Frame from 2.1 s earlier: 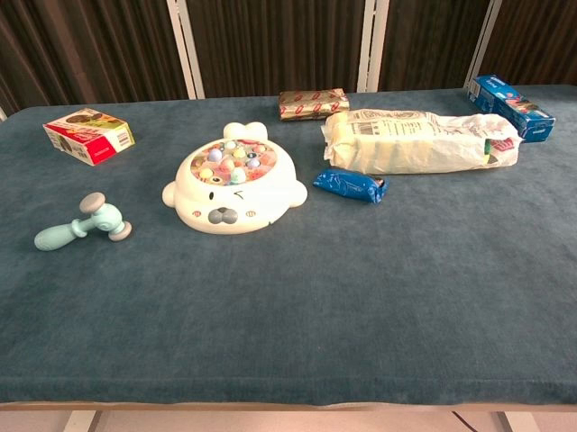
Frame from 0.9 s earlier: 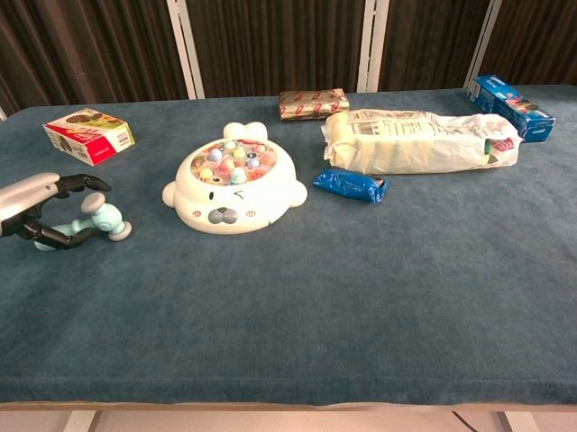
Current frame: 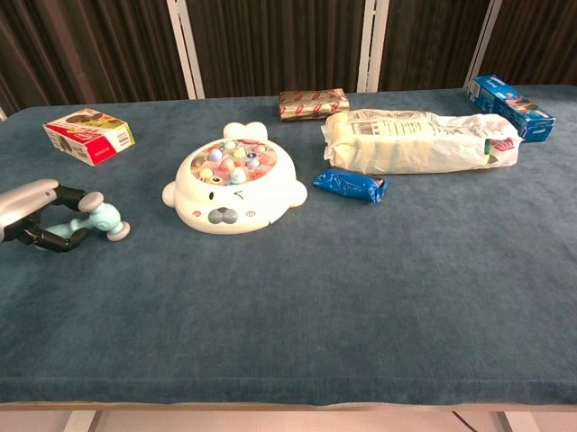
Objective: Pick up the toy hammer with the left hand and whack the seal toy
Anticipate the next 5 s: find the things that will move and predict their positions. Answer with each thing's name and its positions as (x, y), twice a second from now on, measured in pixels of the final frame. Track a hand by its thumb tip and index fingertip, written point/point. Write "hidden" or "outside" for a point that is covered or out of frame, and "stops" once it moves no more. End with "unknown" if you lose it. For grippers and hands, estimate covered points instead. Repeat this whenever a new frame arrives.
light blue toy hammer: (86, 223) (81, 223) (77, 217) (69, 190) (64, 166) (95, 152) (142, 130) (192, 134) (205, 139) (202, 139) (193, 123)
left robot hand: (87, 229)/(95, 205) (85, 231)/(90, 210) (81, 223)/(87, 202) (72, 196)/(80, 175) (68, 173)/(76, 151) (99, 158)/(104, 137) (145, 139)/(150, 120) (191, 151)/(198, 130) (207, 150)/(211, 135) (205, 148)/(208, 134) (196, 132)/(200, 118)

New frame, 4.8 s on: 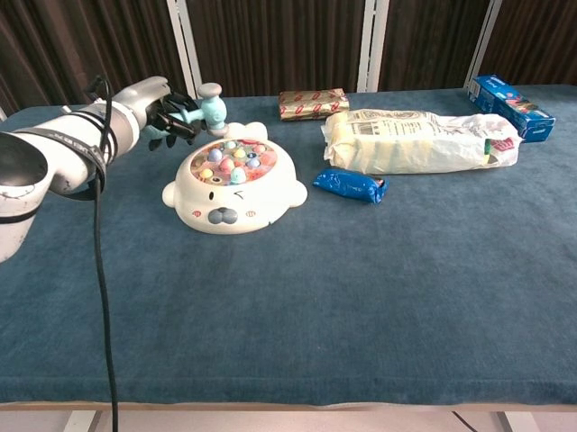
light blue toy hammer: (193, 116) (193, 134) (196, 134) (150, 164) (115, 193) (106, 208) (103, 210) (99, 213) (94, 214) (91, 218) (88, 220)
left robot hand: (197, 124)/(201, 111) (196, 143)/(199, 130) (198, 143)/(202, 131) (152, 172)/(157, 158) (118, 200)/(123, 185) (107, 214)/(114, 198) (102, 218)/(109, 200) (98, 221)/(106, 203) (95, 221)/(102, 203) (93, 221)/(110, 193) (88, 222)/(107, 194)

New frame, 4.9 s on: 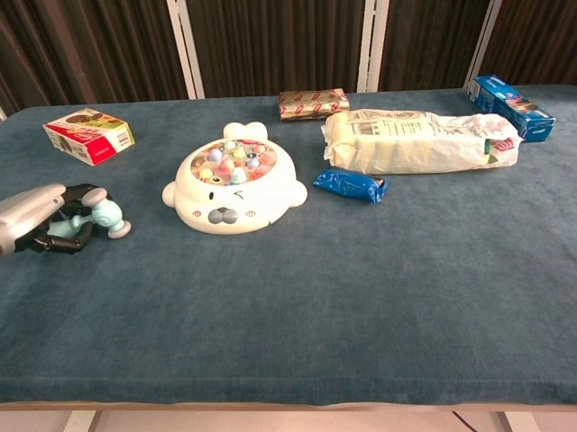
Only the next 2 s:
left robot hand: (89, 222)/(108, 194) (85, 220)/(105, 194) (78, 209)/(101, 185) outside outside

